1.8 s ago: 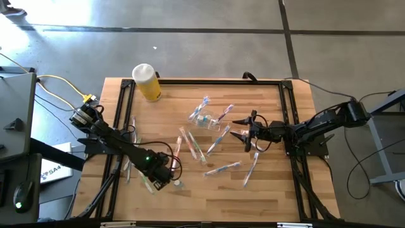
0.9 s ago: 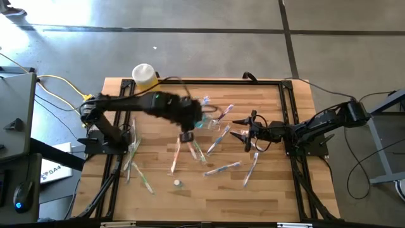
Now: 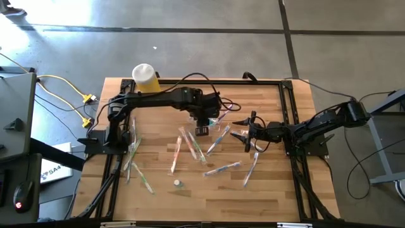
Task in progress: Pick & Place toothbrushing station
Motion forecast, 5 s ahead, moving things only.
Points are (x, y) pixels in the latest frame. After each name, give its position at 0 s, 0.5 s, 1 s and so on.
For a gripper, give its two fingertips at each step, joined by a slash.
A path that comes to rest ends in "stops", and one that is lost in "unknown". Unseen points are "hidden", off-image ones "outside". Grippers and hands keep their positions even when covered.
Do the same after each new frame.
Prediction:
small teal bottle with white cap: (213, 120) (212, 117) (211, 115) hidden hidden hidden hidden hidden hidden hidden (206, 112)
robot's left gripper: (207, 119)/(207, 123) (206, 116)/(206, 120) (209, 111)/(210, 114) (203, 104)/(204, 108) (201, 108)/(202, 111) (197, 111)/(199, 114) (196, 110)/(200, 118) (199, 106)/(204, 116) (195, 115)/(198, 126) (183, 118)/(185, 130) (153, 123)/(159, 131)

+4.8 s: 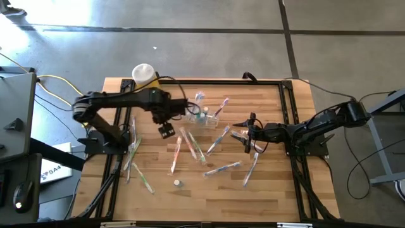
wrapped gray toothbrush: (134, 132) (134, 132) (134, 132) (134, 132) (136, 132) (142, 129) (152, 126) (161, 123) (163, 115) (190, 134) (200, 139)
wrapped green toothbrush: (132, 154) (132, 154) (132, 154) (132, 154) (133, 154) (134, 153) (138, 151) (142, 149) stops
robot's left gripper: (160, 119)/(165, 129) (138, 126)/(147, 131) (132, 124)/(142, 126) (132, 126)/(142, 127) (136, 125)/(146, 126) (145, 122)/(150, 122) (154, 118)/(154, 118) (168, 114)/(168, 114) (170, 109)/(171, 110) (193, 135)/(193, 135) (209, 156)/(209, 156)
robot's right gripper: (231, 136)/(232, 126) (230, 135)/(232, 126) (230, 135)/(232, 126) (230, 135)/(232, 126) (230, 135)/(232, 126) (230, 135)/(232, 126) (230, 135)/(232, 126) (230, 135)/(232, 126) (230, 135)/(232, 126) (233, 144)/(230, 136) (229, 137)/(226, 132)

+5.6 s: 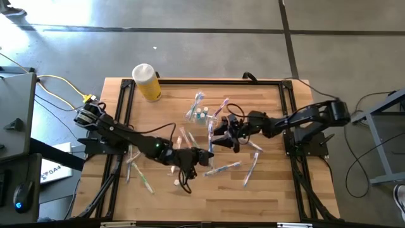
wrapped gray toothbrush: (211, 144) (210, 147) (210, 147) (213, 137) (216, 120) (215, 114) stops
robot's left gripper: (213, 155)/(213, 155) (213, 153)/(212, 153) (213, 153)/(210, 153) (202, 135)/(197, 141) (189, 128)/(186, 138) (193, 128)/(189, 136) (195, 133)/(192, 141) (195, 134)/(192, 142) (192, 135)/(189, 143) (193, 138)/(191, 146) (197, 138)/(195, 146)
robot's right gripper: (211, 142)/(209, 135) (206, 143)/(204, 138) (206, 142)/(205, 141) (209, 128)/(209, 128) (215, 110)/(215, 110) (212, 109)/(212, 108) (212, 108)/(212, 107) (211, 109)/(216, 102) (216, 108)/(223, 98) (235, 134)/(239, 124) (237, 143)/(240, 133)

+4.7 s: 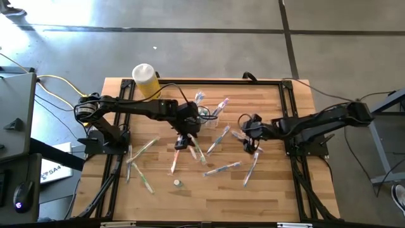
wrapped blue toothbrush: (247, 141) (247, 141) (247, 140) (239, 135) (229, 129) (219, 114) (215, 109) (211, 110) (209, 112) (209, 113) (209, 116)
robot's left gripper: (197, 138)/(195, 146) (197, 138)/(195, 146) (197, 138)/(195, 146) (197, 141)/(194, 148) (197, 146)/(195, 153) stops
robot's right gripper: (237, 139)/(240, 129) (236, 144)/(238, 135) (236, 139)/(237, 136) (225, 133)/(226, 132) (222, 129)/(222, 127) (213, 115)/(213, 114) (210, 110)/(210, 109) (209, 110)/(208, 108) (207, 114)/(207, 110) (207, 115)/(206, 108) (209, 119)/(209, 108)

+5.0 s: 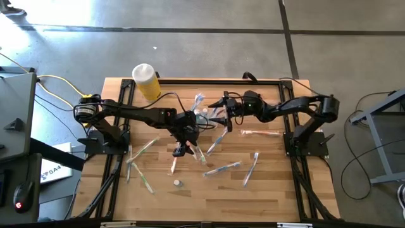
robot's left gripper: (196, 146)/(194, 154) (197, 146)/(195, 154) (198, 146)/(195, 154) (197, 146)/(195, 154) (197, 146)/(195, 154) (197, 146)/(195, 154) (197, 146)/(194, 154) (194, 146)/(192, 154) (189, 146)/(187, 155) (180, 164)/(179, 174) (180, 172)/(177, 182)
robot's right gripper: (210, 119)/(209, 107) (210, 123)/(209, 112) (209, 128)/(208, 117) (209, 125)/(208, 120) (208, 125)/(208, 124) (209, 133)/(209, 133) (207, 126)/(207, 126) (212, 126)/(212, 126) (219, 124)/(219, 124) stops

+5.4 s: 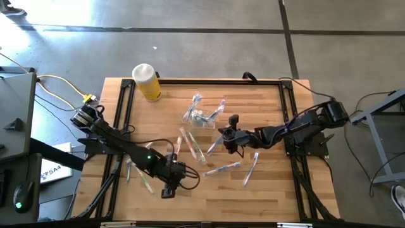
small teal bottle with white cap: hidden hidden hidden (179, 168) (181, 164) (183, 160) (184, 158) (186, 160) (196, 149) (196, 143) (211, 149)
robot's left gripper: (180, 175)/(179, 185) (179, 174)/(180, 184) (178, 157)/(183, 165) (175, 158)/(183, 162) (176, 165)/(184, 166) (176, 167)/(185, 168) (175, 165)/(183, 166) (175, 165)/(180, 166) (188, 148)/(191, 152) (189, 139)/(191, 143) (208, 139)/(206, 143)
robot's right gripper: (218, 130)/(218, 130) (218, 136)/(218, 136) (218, 135)/(218, 134) (219, 139)/(219, 139) (221, 150)/(221, 150) (225, 161)/(225, 161) (227, 163)/(227, 163) (228, 163)/(228, 163) (227, 158)/(227, 158) (228, 145)/(227, 137) (220, 146)/(218, 135)

